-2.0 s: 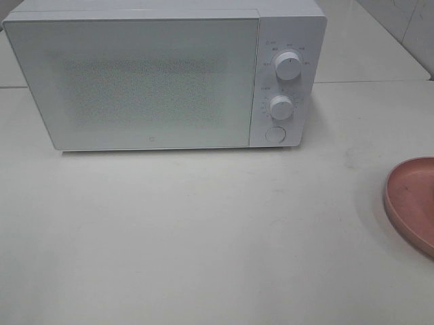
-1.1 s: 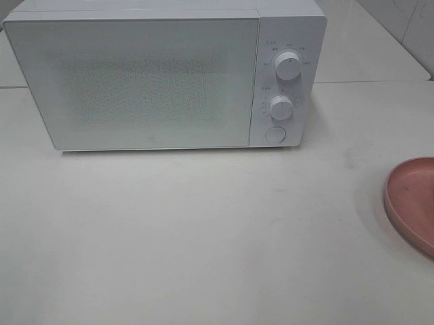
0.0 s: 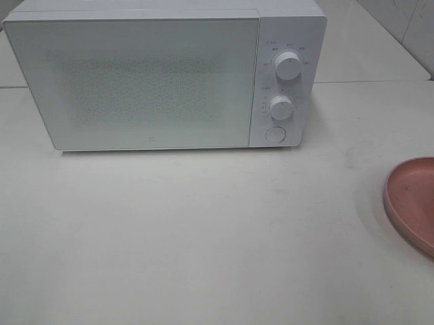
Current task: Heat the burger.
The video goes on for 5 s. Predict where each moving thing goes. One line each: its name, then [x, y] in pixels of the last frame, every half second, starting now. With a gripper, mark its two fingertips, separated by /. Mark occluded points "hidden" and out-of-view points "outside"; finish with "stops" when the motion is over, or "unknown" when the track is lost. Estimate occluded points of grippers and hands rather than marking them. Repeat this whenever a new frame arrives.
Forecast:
black robot gripper: outside outside [404, 93]/[403, 106] [367, 79]/[365, 89] [337, 81]/[334, 89] [318, 95]/[315, 102] [292, 133]/[289, 139] [289, 141]/[286, 146] [294, 130]/[291, 136] [307, 134]/[305, 139] [310, 142]/[309, 147]

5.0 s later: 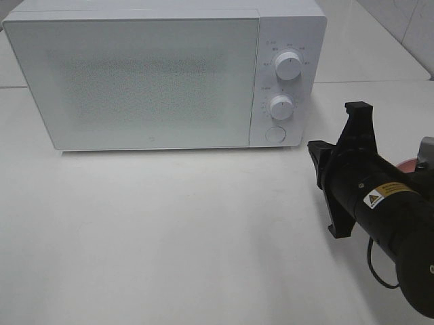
white microwave door: [139, 83] [139, 83] [139, 83] [139, 83] [139, 83] [139, 83] [139, 83] [137, 87] [128, 110] [97, 138] [88, 144]
black robot gripper: [310, 142]/[309, 147] [301, 152]/[301, 157] [281, 152]/[281, 157] [278, 143]/[278, 148] [278, 136]/[278, 141] [277, 132]/[277, 136] [274, 132]/[274, 136] stops

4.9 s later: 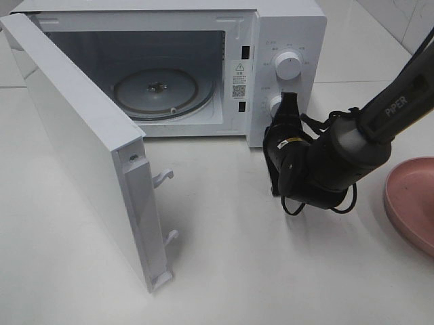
black robot gripper: [272, 129]/[272, 133] [273, 131]/[273, 135] [273, 147]/[273, 152] [269, 164]/[268, 168] [305, 171]/[302, 177] [339, 183]/[332, 187] [370, 196]/[354, 203] [397, 197]/[367, 209] [410, 200]/[379, 216] [407, 209]/[371, 225] [406, 218]/[366, 236]

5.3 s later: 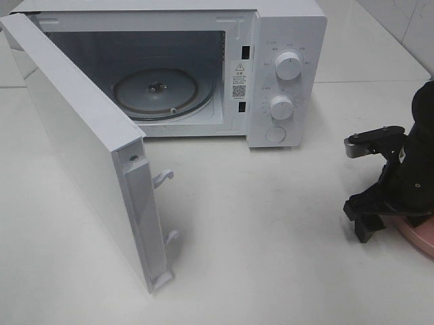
pink plate: [427, 206] [429, 212] [429, 212] [430, 208] [431, 202] [432, 195] [432, 187] [426, 183] [408, 178] [389, 173] [375, 153]
burger: hidden hidden hidden hidden hidden hidden hidden hidden hidden [401, 146] [392, 125]
black robot gripper: [406, 223]/[363, 242] [397, 226]/[389, 233] [397, 226]/[389, 232] [403, 223]/[395, 229] [409, 219]/[402, 226] [415, 213]/[408, 221] [416, 207]/[410, 214] [408, 214]/[401, 221] [391, 213]/[386, 220] [375, 211]/[371, 220] [370, 197]/[367, 206]

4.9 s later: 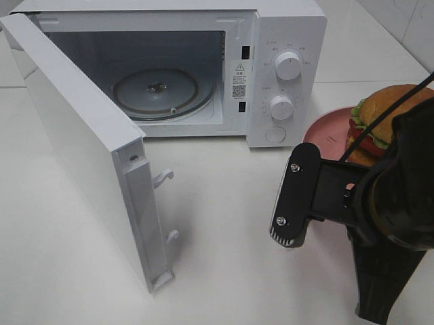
pink plate: [377, 157] [369, 137] [343, 139] [322, 145] [301, 150] [282, 159] [289, 162] [287, 153] [266, 148] [228, 141] [201, 139]
burger: [395, 129] [381, 106] [339, 102] [315, 107] [292, 111] [269, 122] [276, 129] [275, 119] [257, 113] [220, 106] [194, 106]
black robot gripper: [369, 200]/[366, 209] [373, 184]/[371, 194] [363, 183]/[361, 192] [352, 184]/[350, 194] [340, 186]/[338, 195] [334, 187]/[332, 196] [347, 184]/[344, 194] [347, 175]/[344, 185] [322, 170]/[319, 179] [280, 162]/[278, 171] [247, 158]/[245, 166]

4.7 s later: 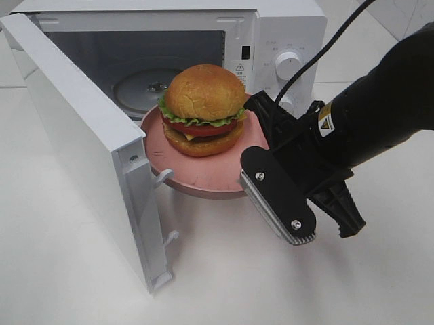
pink plate: [211, 145] [195, 135] [178, 125] [167, 113] [160, 104] [154, 95] [155, 92] [157, 91] stops
burger: [203, 110] [188, 103] [172, 95] [161, 85] [156, 76] [151, 68] [152, 66] stops
black robot gripper: [260, 165]/[258, 173] [237, 154]/[235, 162] [214, 142]/[212, 149] [196, 128]/[194, 135] [182, 119]/[181, 126] [171, 111]/[169, 118] [167, 109]/[166, 115] [166, 107]/[164, 114] [164, 105]/[164, 113] [163, 99]/[164, 115] [164, 96]/[170, 122]

